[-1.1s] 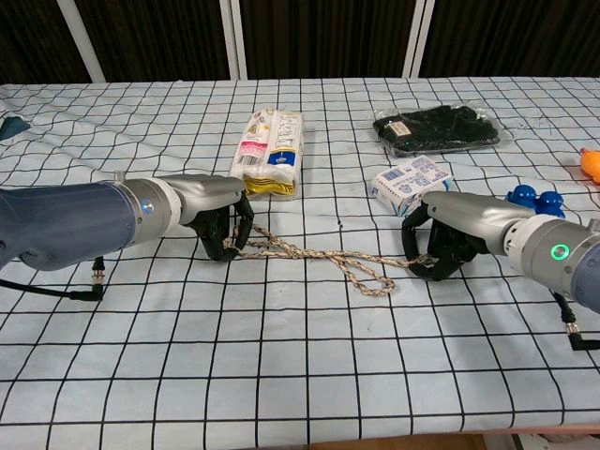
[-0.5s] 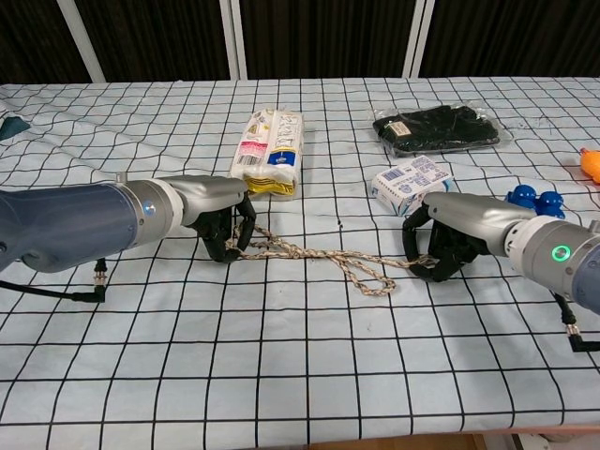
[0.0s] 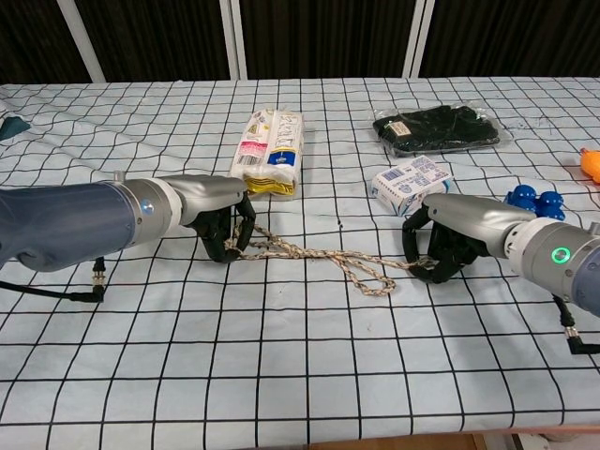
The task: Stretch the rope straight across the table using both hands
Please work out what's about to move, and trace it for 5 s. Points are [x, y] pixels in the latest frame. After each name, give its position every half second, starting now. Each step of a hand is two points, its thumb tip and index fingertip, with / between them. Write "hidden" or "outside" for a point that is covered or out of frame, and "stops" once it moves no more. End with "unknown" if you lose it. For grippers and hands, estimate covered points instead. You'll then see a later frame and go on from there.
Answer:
beige braided rope: [326, 260] [326, 240] [328, 188] [328, 159] [320, 196] [323, 191] [326, 171] [333, 179] [339, 194] [341, 200] [341, 200]
left robot hand: [240, 249]/[232, 257] [232, 222]/[224, 230] [186, 159]/[179, 167] [125, 109]/[118, 116] [74, 106]/[68, 113] [58, 123]/[52, 130] [50, 148]/[43, 155] [56, 170]/[49, 177] [73, 145]/[54, 181] [65, 52]/[47, 120] outside
right robot hand: [412, 262]/[415, 271] [437, 234]/[440, 244] [497, 190]/[501, 199] [557, 164]/[561, 172] outside outside outside outside outside outside outside

